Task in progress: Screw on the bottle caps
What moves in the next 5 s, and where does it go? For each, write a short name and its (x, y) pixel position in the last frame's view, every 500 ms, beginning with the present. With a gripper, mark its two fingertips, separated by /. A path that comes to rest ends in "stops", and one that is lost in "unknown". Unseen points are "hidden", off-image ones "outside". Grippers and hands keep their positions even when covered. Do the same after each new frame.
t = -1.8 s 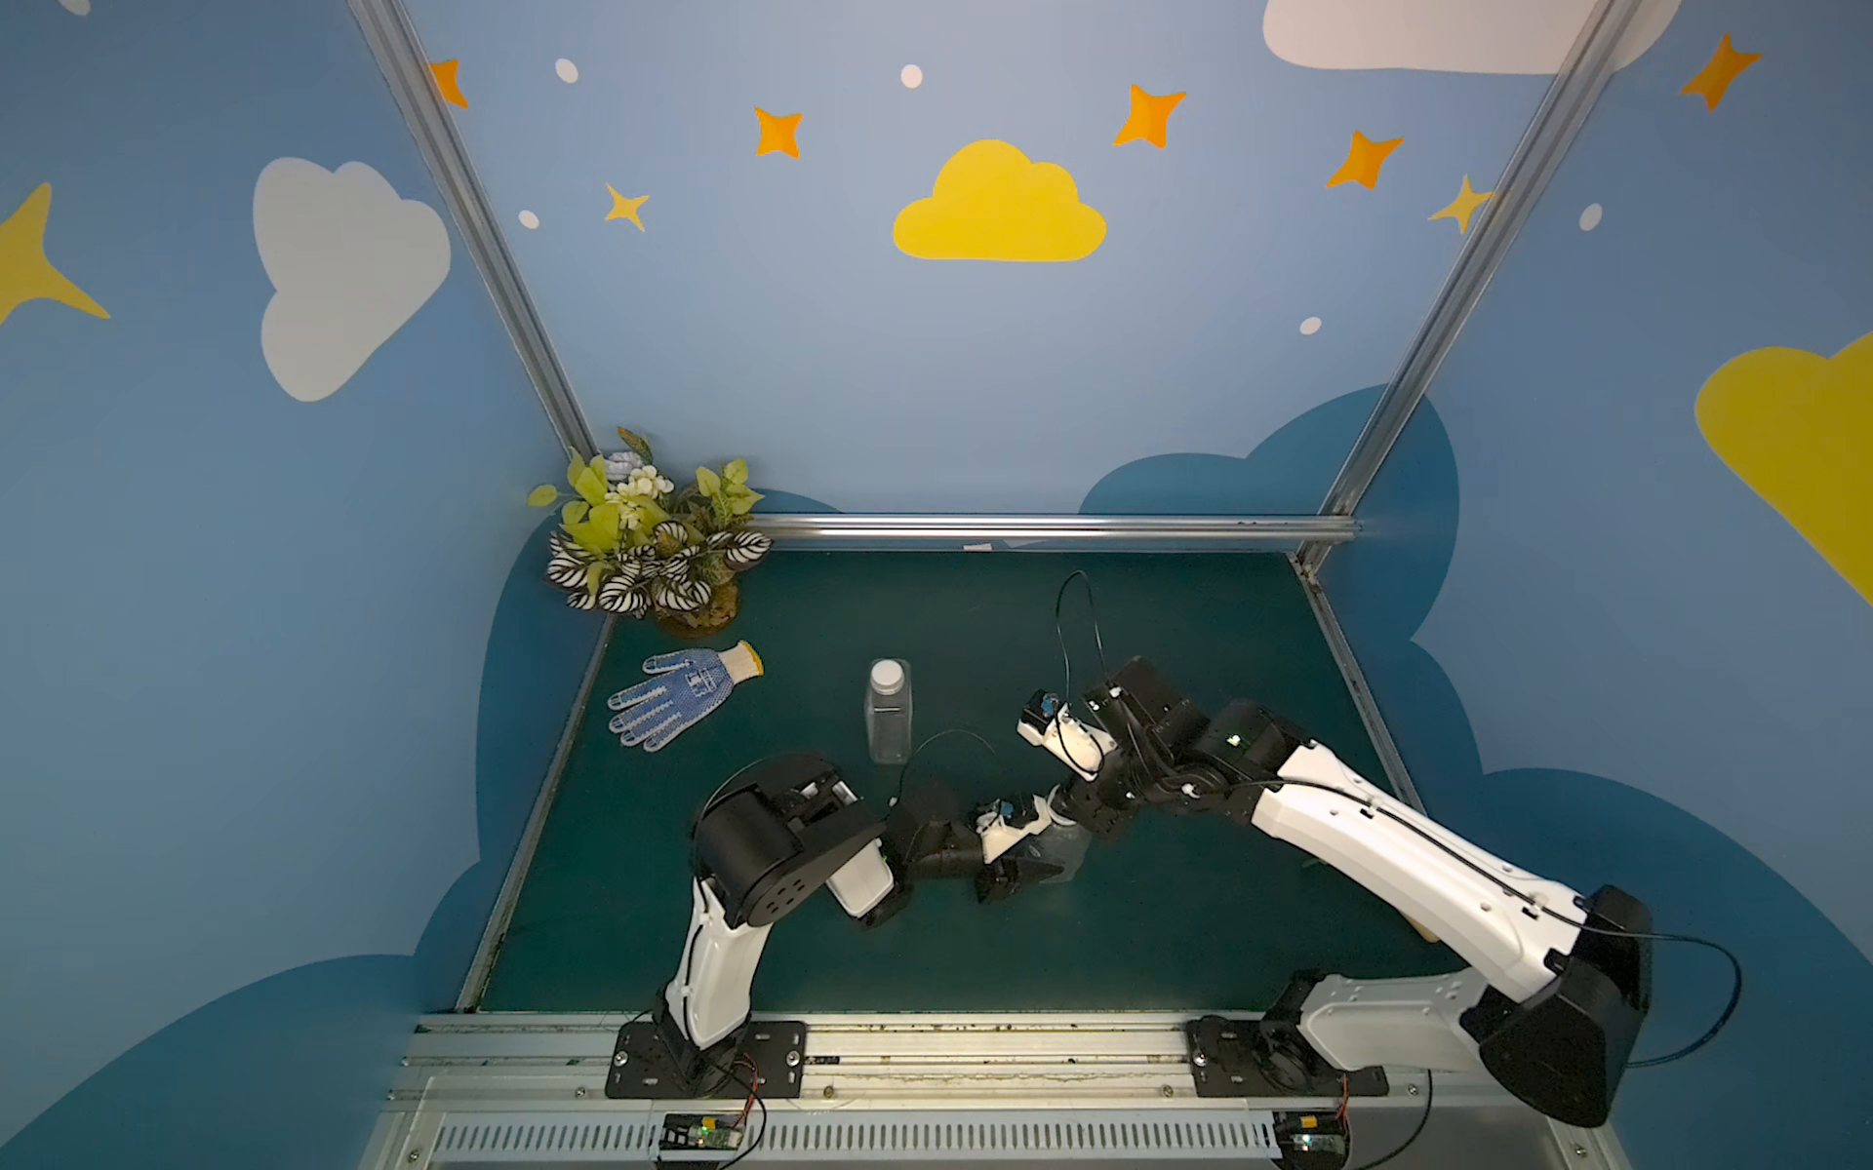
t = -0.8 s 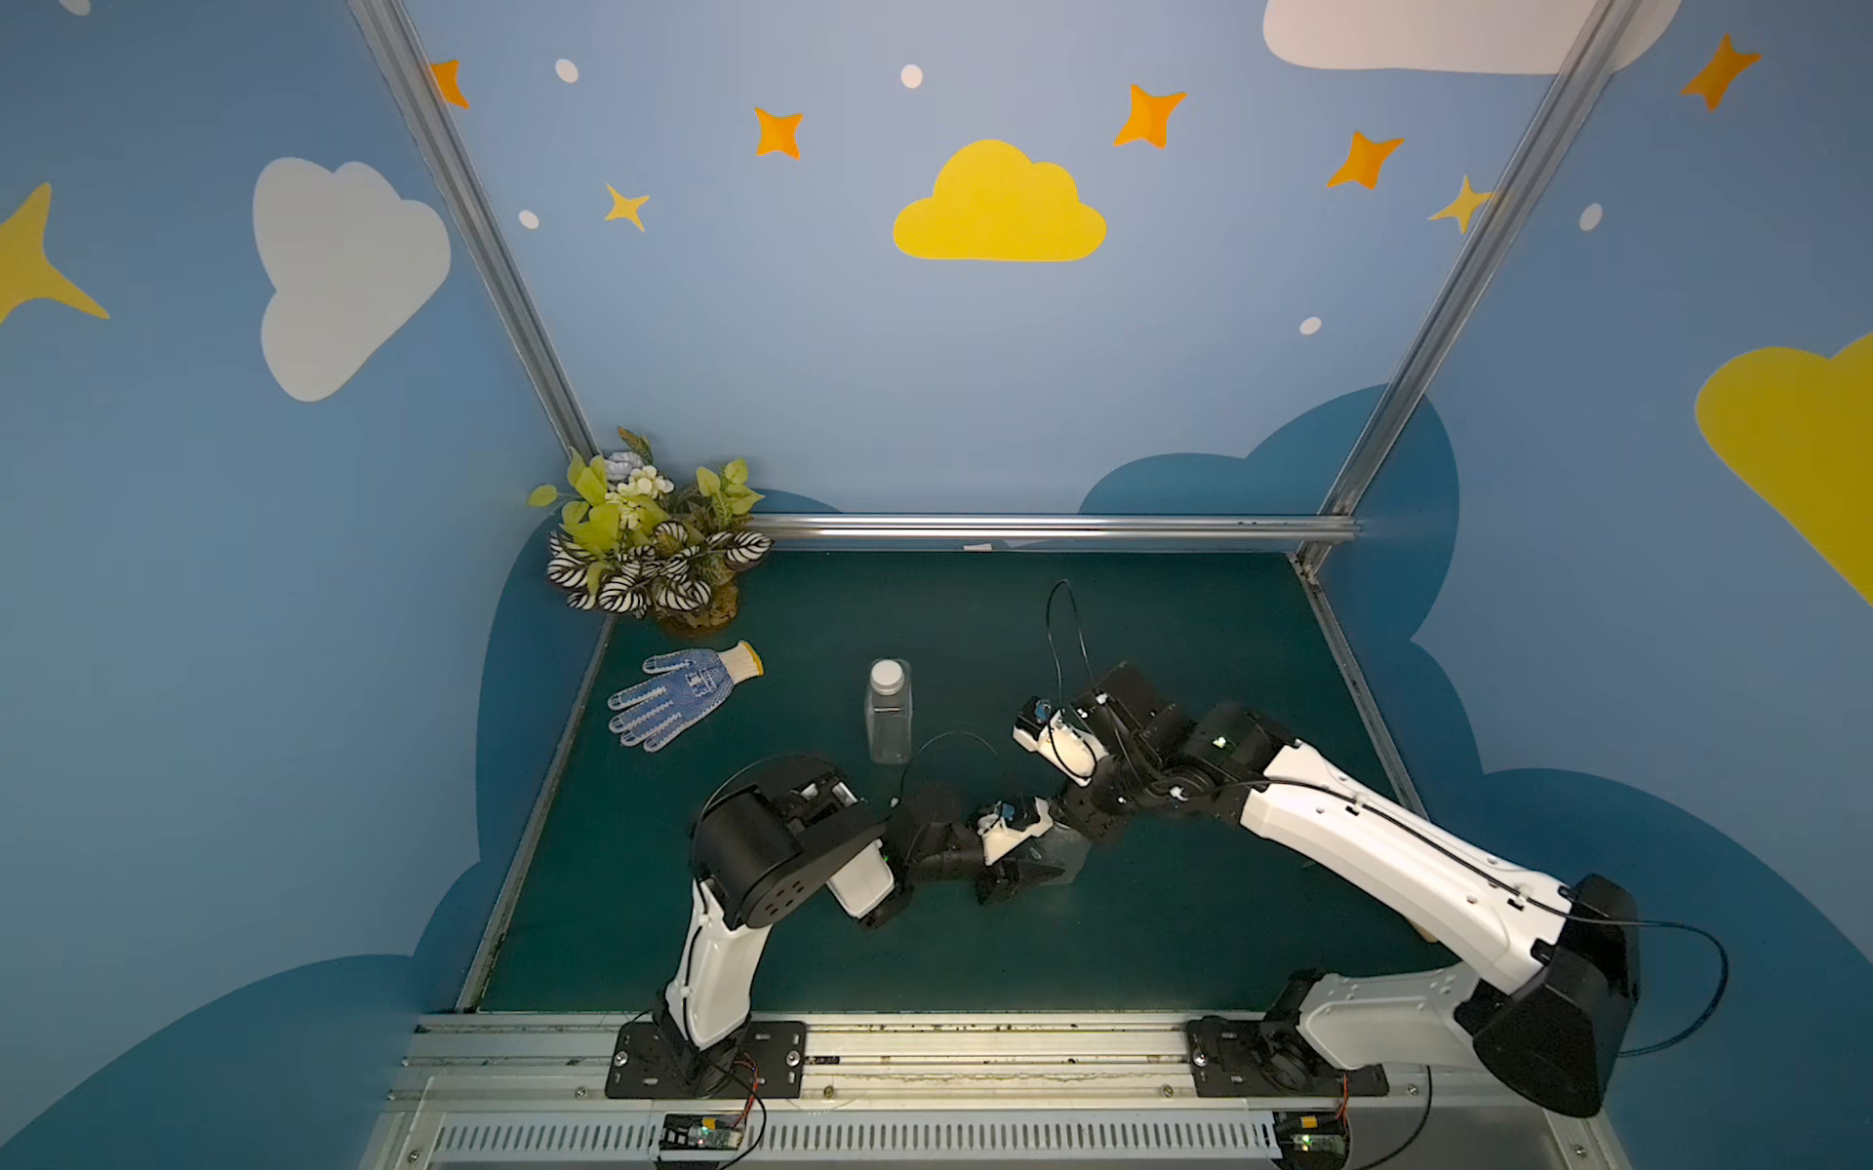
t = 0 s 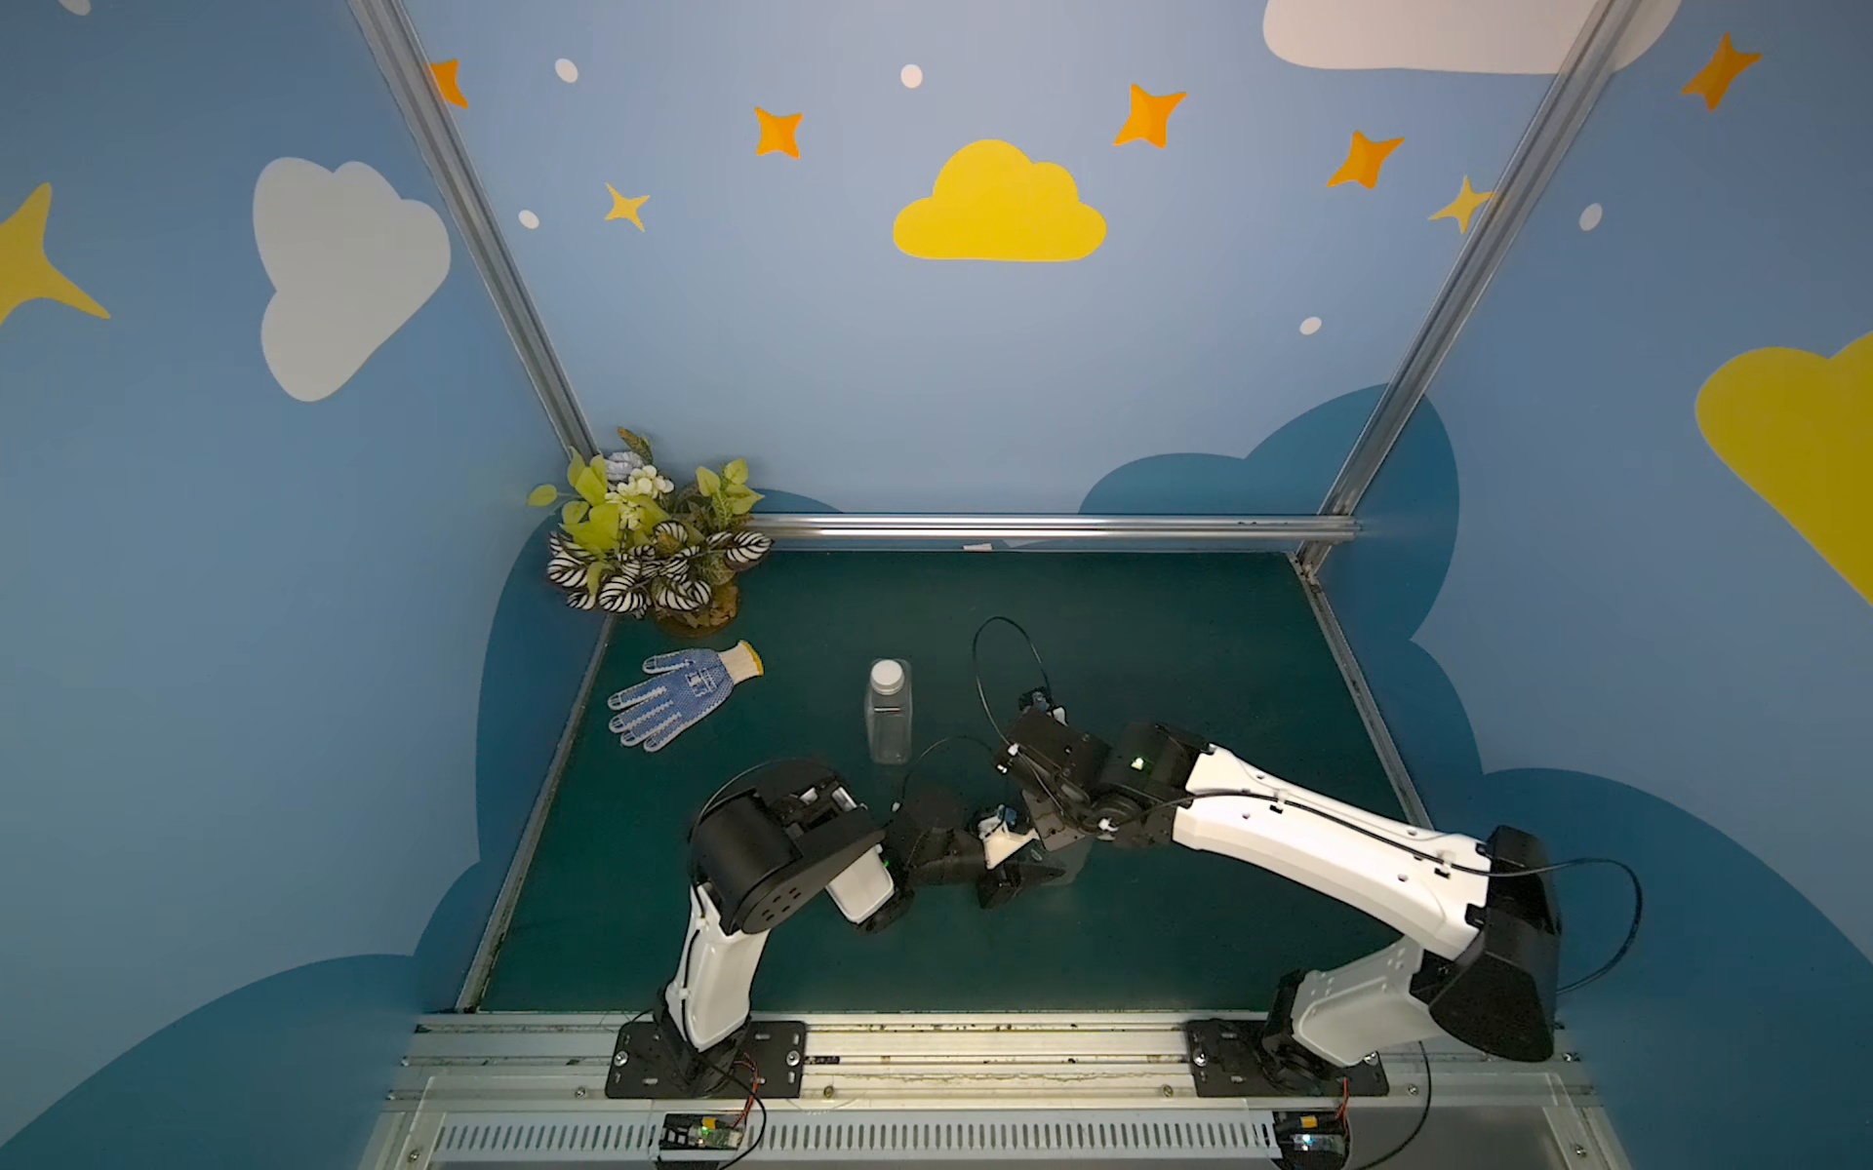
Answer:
right gripper: (1042, 804)/(1068, 831) (1045, 809)/(1076, 836) (1049, 813)/(1084, 842) (1053, 814)/(1091, 843) (1055, 808)/(1093, 837) (1053, 803)/(1087, 837) (1046, 811)/(1070, 839) (1043, 816)/(1067, 848) (1051, 823)/(1083, 859) (1064, 828)/(1105, 863) (1062, 828)/(1103, 860)

